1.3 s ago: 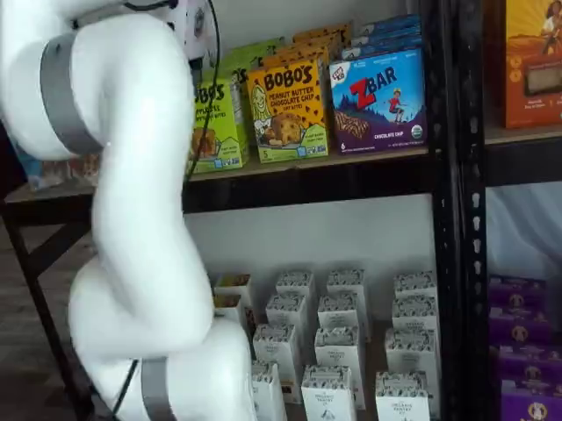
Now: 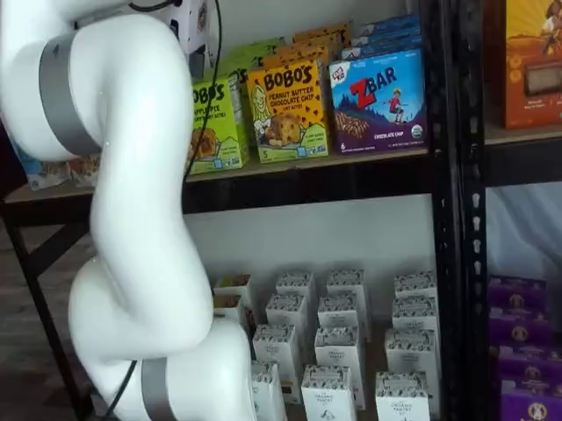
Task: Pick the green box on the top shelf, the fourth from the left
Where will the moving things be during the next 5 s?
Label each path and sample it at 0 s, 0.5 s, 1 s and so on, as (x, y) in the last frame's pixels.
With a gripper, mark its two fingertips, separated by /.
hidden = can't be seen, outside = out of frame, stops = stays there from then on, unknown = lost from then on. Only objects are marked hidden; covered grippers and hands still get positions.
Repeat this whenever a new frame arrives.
white gripper with black fingers: (177, 109)/(198, 78) (181, 101)/(202, 71) (186, 97)/(207, 67) (193, 98)/(214, 68) (198, 101)/(219, 71) (202, 104)/(222, 75) (211, 107)/(221, 86) (214, 111)/(219, 99) (215, 113)/(219, 105) stops

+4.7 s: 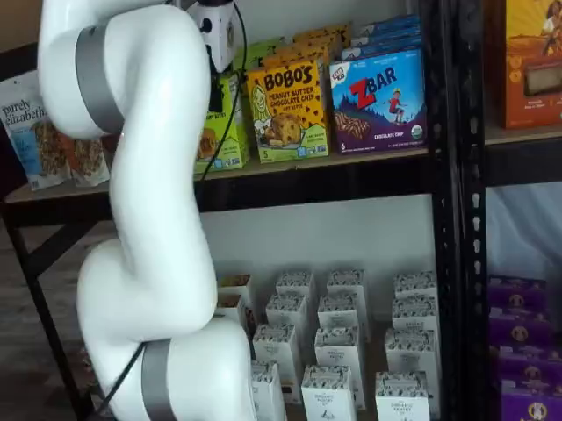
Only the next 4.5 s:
green Bobo's apple pie box: (208, 125) (209, 124) (210, 123) (209, 123) (207, 123) (203, 126) (200, 133) (201, 145) (205, 153) (207, 160)
white gripper with black fingers: (216, 112)/(220, 104) (216, 111)/(220, 103) (216, 111)/(220, 103) (216, 110)/(220, 102) (213, 108)/(218, 100) (208, 109)/(212, 101) (204, 116)/(209, 108) (205, 128)/(210, 119) (210, 136)/(214, 127) (213, 146)/(218, 136)

